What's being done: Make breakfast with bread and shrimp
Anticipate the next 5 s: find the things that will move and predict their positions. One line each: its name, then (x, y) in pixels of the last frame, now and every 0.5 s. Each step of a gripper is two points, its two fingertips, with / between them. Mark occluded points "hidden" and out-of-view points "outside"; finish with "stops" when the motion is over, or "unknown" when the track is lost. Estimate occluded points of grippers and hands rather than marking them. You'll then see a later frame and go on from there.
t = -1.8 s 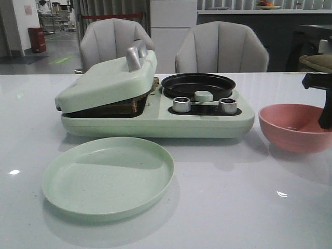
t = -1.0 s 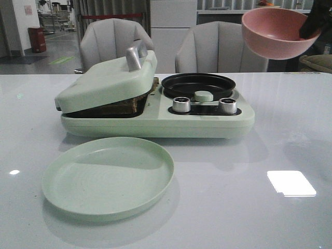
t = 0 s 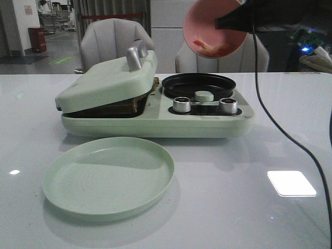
pink bowl: (215, 27) (200, 13) (201, 20) (205, 22) (233, 5) (272, 19) (297, 55) (297, 107) (296, 129) stops
shrimp: (202, 46) (192, 33) (192, 66) (193, 93) stops
shrimp: (218, 51) (210, 37) (213, 64) (215, 88) stops
robot's right gripper: (241, 19)/(249, 18) outside (213, 28)/(219, 21) (236, 4)/(244, 1) outside (305, 15)/(315, 17) outside (325, 126)/outside (325, 114)/outside (310, 3)/outside outside

